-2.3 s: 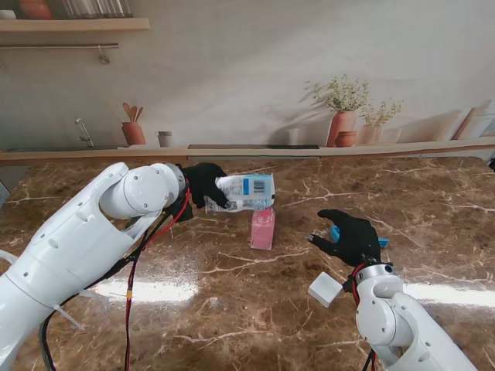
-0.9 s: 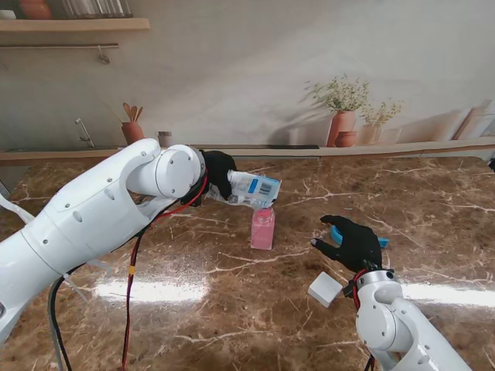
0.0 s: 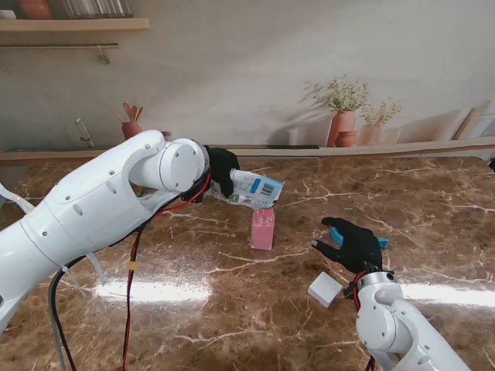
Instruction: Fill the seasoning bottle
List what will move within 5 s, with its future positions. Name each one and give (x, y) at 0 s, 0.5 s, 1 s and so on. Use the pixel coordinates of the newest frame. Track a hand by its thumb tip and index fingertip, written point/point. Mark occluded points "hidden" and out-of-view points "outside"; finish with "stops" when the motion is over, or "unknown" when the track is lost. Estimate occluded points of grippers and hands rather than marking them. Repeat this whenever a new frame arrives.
white and blue seasoning packet: (246, 189) (245, 189) (246, 189) (246, 190) (243, 192) (241, 191) (241, 190) (248, 186) (255, 192) (259, 205) (260, 224)
left robot hand: (230, 196)/(239, 176) (231, 197)/(239, 177) (234, 198)/(240, 177) (235, 199)/(240, 178) (234, 201)/(238, 179) (234, 202)/(237, 180) (234, 202)/(235, 179) (244, 200)/(239, 179) (256, 209)/(245, 190) (263, 222)/(250, 203) (258, 233)/(252, 212)
right robot hand: (312, 243)/(322, 221) (312, 243)/(322, 222) (312, 243)/(321, 222) (311, 244)/(320, 223) (311, 244)/(319, 223) (309, 245)/(317, 223) (305, 244)/(312, 221) (299, 225)/(309, 195) (284, 205)/(294, 174) (273, 202)/(274, 182) (268, 214)/(262, 201)

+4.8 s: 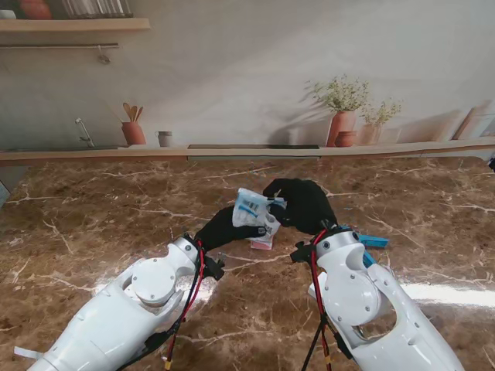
white and blue seasoning packet: (259, 216) (261, 237) (246, 268) (235, 293) (236, 296) (237, 296) (236, 297) (233, 299) (230, 300) stops
left robot hand: (265, 231)/(252, 211) (247, 237)/(252, 213) (243, 255)/(245, 237) (239, 271)/(239, 256) (236, 275)/(239, 262) (235, 272)/(240, 263) (235, 273)/(240, 266) (233, 275)/(241, 267) (232, 275)/(242, 268) (232, 276)/(239, 269) (234, 277)/(236, 269)
right robot hand: (270, 207)/(265, 193) (266, 226)/(258, 213) (256, 254)/(250, 237) (247, 276)/(244, 257) (250, 274)/(245, 259) (258, 261)/(257, 254) (251, 274)/(248, 265) (241, 287)/(241, 271) (237, 291)/(240, 272) stops

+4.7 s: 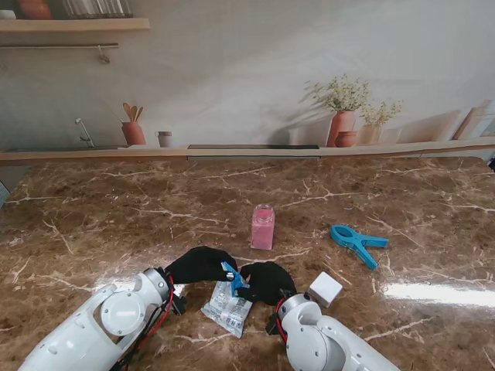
left robot hand: (233, 276)/(237, 270) (235, 278)/(236, 269) (234, 278)/(234, 269) (230, 279)/(230, 270) (227, 279)/(228, 271) (221, 276)/(222, 267) (220, 277)/(221, 268) (219, 277)/(221, 268) (217, 276)/(219, 267) (217, 277)/(221, 267) (217, 276)/(222, 263)
right robot hand: (236, 291)/(241, 272) (233, 291)/(238, 271) (238, 294)/(239, 272) (239, 293)/(237, 273) (239, 291)/(236, 272) (264, 281)/(262, 262) (310, 256)/(312, 233) (338, 255)/(342, 221) (350, 256)/(356, 220) (352, 252)/(359, 224) (347, 252)/(358, 223)

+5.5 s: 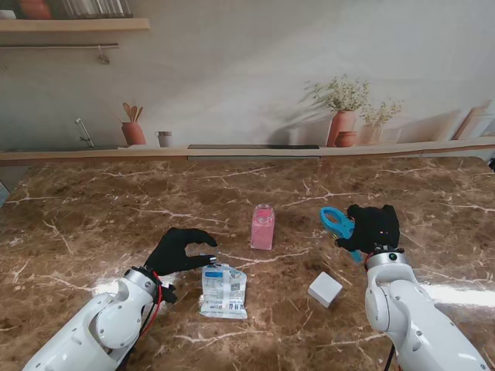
blue plastic clip: (346, 230) (316, 214) (278, 212) (261, 215) (262, 210) (259, 204) (260, 208) (261, 210) (263, 212) (267, 214) (271, 221)
left robot hand: (215, 260)/(217, 245) (227, 226)/(223, 206) (251, 217)/(251, 197) (263, 215)/(258, 198) (265, 208)/(257, 194) (258, 200)/(253, 194) (257, 205)/(251, 197) (257, 207)/(251, 199) (256, 208)/(251, 200) (242, 201)/(239, 201) (221, 204)/(216, 213)
right robot hand: (337, 242)/(350, 211) (312, 230)/(319, 191) (283, 229)/(281, 186) (269, 233)/(261, 191) (274, 231)/(263, 184) (278, 234)/(273, 169) (282, 223)/(275, 165) (282, 219)/(275, 175) (286, 220)/(277, 183) (292, 224)/(283, 188) (296, 229)/(288, 195)

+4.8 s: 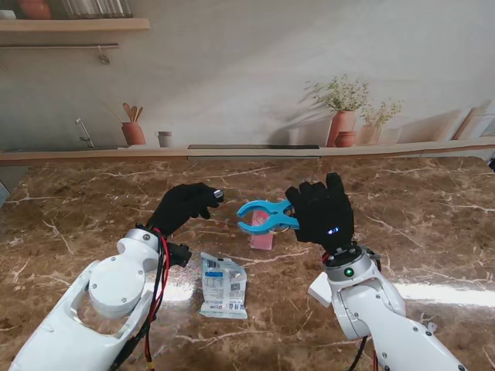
blue plastic clip: (271, 216) (271, 227) (271, 229) (271, 230) (271, 230) (272, 230) (272, 230) (272, 233) (275, 249) (272, 259) (266, 266)
left robot hand: (222, 193)/(217, 206) (220, 222)/(215, 226) (225, 241)/(217, 242) (230, 255)/(219, 255) (230, 255)/(219, 257) (224, 267)/(219, 261) (216, 282)/(219, 268) (217, 271)/(224, 260) (224, 269)/(230, 260) (227, 270)/(233, 261) (228, 271)/(235, 262)
right robot hand: (296, 226)/(288, 191) (295, 234)/(286, 202) (295, 235)/(287, 203) (295, 236)/(287, 204) (295, 236)/(287, 204) (295, 236)/(287, 205) (295, 237)/(288, 205) (295, 240)/(285, 209) (298, 256)/(287, 225) (294, 267)/(284, 237) (288, 273)/(278, 244)

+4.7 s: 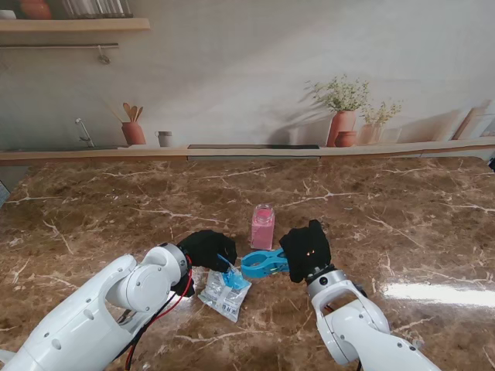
blue plastic clip: (270, 262) (264, 268) (259, 273) (255, 276) (252, 276) (253, 274) (255, 275) (260, 275) stops
left robot hand: (227, 271)/(234, 262) (229, 271)/(235, 263) (230, 272)/(236, 264) (232, 274)/(236, 266) (230, 275)/(236, 267) (231, 272)/(235, 264) (233, 273)/(236, 265) (235, 274)/(239, 266) (235, 265)/(236, 251) (237, 245)/(235, 216) (250, 234)/(248, 193)
right robot hand: (292, 271)/(282, 241) (285, 275)/(276, 246) (280, 280)/(271, 251) (276, 286)/(267, 255) (270, 289)/(261, 254) (269, 290)/(263, 250) (269, 292)/(267, 249) (270, 293)/(274, 243) (271, 289)/(279, 237) (274, 282)/(285, 231) (278, 278)/(292, 228)

